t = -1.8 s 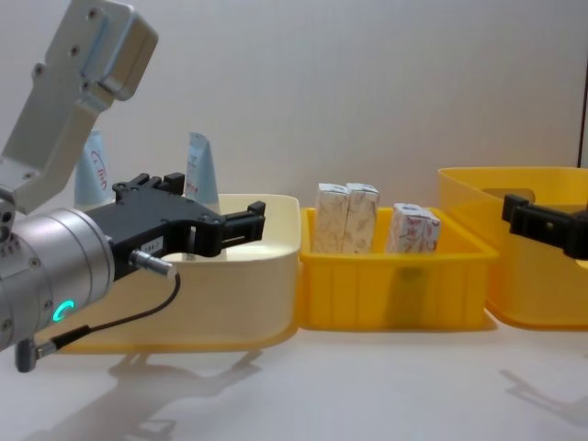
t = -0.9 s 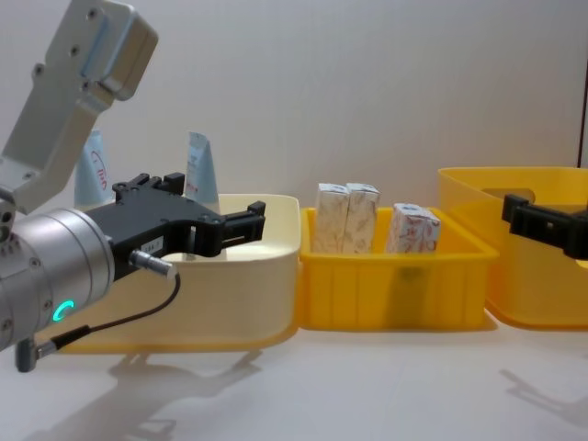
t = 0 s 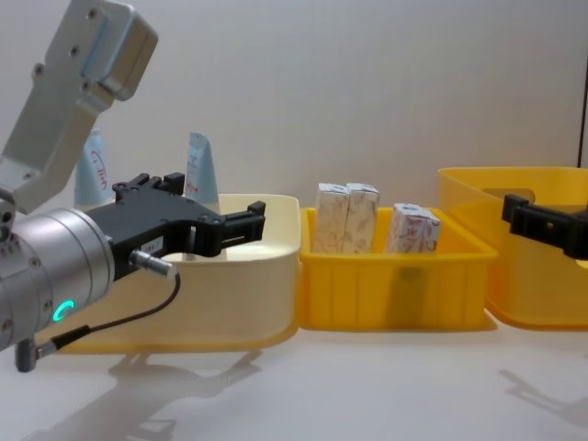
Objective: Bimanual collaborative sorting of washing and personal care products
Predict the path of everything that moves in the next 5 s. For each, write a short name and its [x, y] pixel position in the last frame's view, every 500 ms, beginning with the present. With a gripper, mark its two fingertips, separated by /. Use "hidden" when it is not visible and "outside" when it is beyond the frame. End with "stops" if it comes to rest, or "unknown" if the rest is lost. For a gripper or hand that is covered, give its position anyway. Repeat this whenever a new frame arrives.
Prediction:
red-patterned tissue pack: [411, 255] [411, 255] [411, 255] [411, 255] [411, 255] [411, 255] [411, 255] [410, 254] [405, 253] [401, 252] [397, 252]
right gripper: [507, 209]/[586, 202] [503, 208]/[586, 200] [480, 201]/[559, 195] [454, 193]/[530, 187] [427, 187]/[501, 183] [403, 194]/[477, 189] [380, 203]/[454, 197] [369, 214]/[439, 208] [370, 216]/[431, 212] [371, 218]/[423, 215] [371, 220]/[417, 217]

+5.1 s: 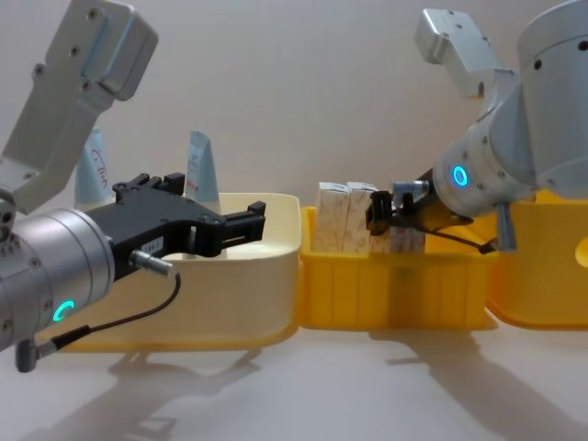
red-patterned tissue pack: [397, 252] [396, 251] [389, 210] [405, 130] [475, 67] [554, 68] [583, 115] [586, 227] [586, 253] stops
right gripper: [371, 220]/[417, 217] [370, 219]/[416, 216] [367, 172]/[412, 170] [384, 85]/[427, 82] [452, 23]/[496, 21] [528, 32]/[572, 28] [560, 81]/[586, 76] [556, 106]/[586, 101] [553, 113]/[586, 107] stops

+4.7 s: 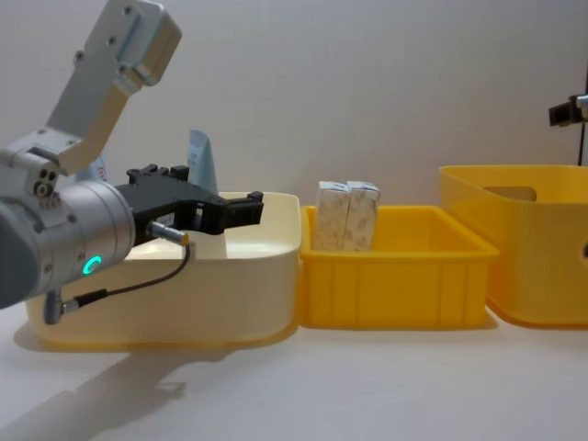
blue and white tube: [204, 218] [204, 218] [204, 218] [204, 218] [202, 218] [201, 216] [200, 216] [200, 216] [199, 216] [205, 203] [211, 187]
blue and white tube: [95, 217] hidden hidden hidden hidden hidden hidden hidden hidden hidden [107, 194]
left gripper: [184, 177]/[257, 209] [182, 184]/[252, 214] [180, 190]/[247, 219] [178, 197]/[243, 224] [184, 199]/[237, 223] [194, 205]/[227, 219] [198, 207]/[223, 216] [198, 207]/[222, 216] [198, 207]/[221, 216] [204, 191]/[227, 201] [210, 172]/[233, 182]

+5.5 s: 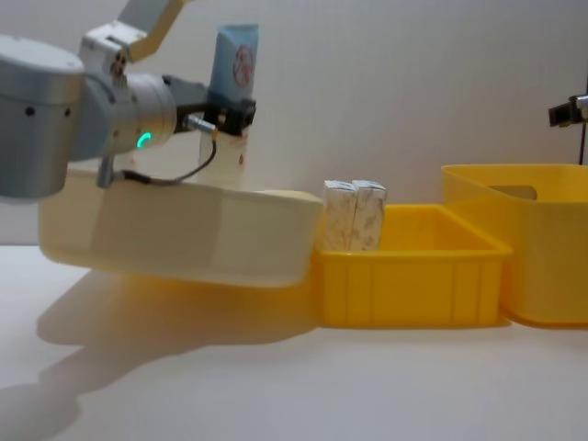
blue and white tube: [229, 113] [227, 85] [228, 70] [248, 29] [255, 23] [266, 17] [277, 10] [281, 10] [280, 12] stops
blue and white tube: [119, 152] [99, 226] [156, 268] [138, 290] stops
cream plastic bin: [179, 228] [157, 275] stops
left gripper: [228, 103]/[251, 111] [226, 77]/[250, 84] [227, 62]/[251, 69] [248, 19]/[272, 24] [255, 11]/[279, 15] [266, 5]/[290, 8] [277, 0]/[300, 1] [281, 1]/[304, 2] [281, 1]/[304, 4] stops
right gripper: [552, 117]/[586, 111] [552, 117]/[586, 111] [551, 117]/[586, 111] [527, 107]/[586, 103] [490, 96]/[551, 94] [445, 95]/[498, 92] [384, 97]/[426, 94] [328, 87]/[363, 83] [278, 67]/[308, 65] [248, 62]/[277, 58] [231, 66]/[261, 60]

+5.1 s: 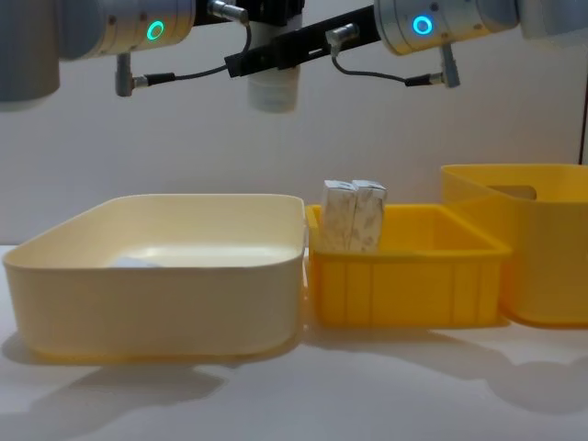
blue and white tube: [277, 16] [273, 18] [272, 19] [271, 19] [285, 21] [319, 24] [400, 36] [481, 48] [575, 74] [586, 90] [586, 100]
left gripper: [277, 3]/[300, 6] [275, 3]/[298, 6] [275, 3]/[298, 6] [265, 3]/[307, 5] [255, 3]/[316, 5] [251, 3]/[322, 6] stops
right gripper: [228, 67]/[257, 61] [226, 69]/[248, 64] [225, 70]/[246, 65] [225, 70]/[245, 65] [241, 72]/[261, 67] [281, 77]/[301, 73] [367, 90]/[390, 85] [454, 103]/[478, 97] [546, 123]/[571, 118] [571, 133]/[586, 128] [568, 129]/[586, 124]

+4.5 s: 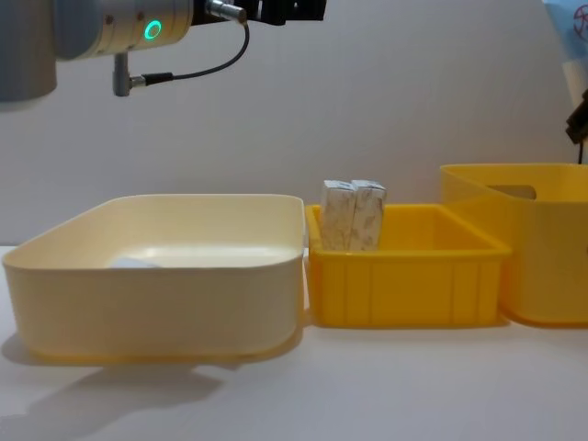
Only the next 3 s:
blue and white tube: [586, 90] [586, 100] [586, 110] [586, 117] [586, 123] [586, 127] hidden
right gripper: [571, 133]/[586, 128] [568, 129]/[586, 124] [565, 125]/[586, 120] [560, 126]/[586, 122] [556, 129]/[586, 125] [545, 129]/[586, 126] [525, 126]/[586, 124]

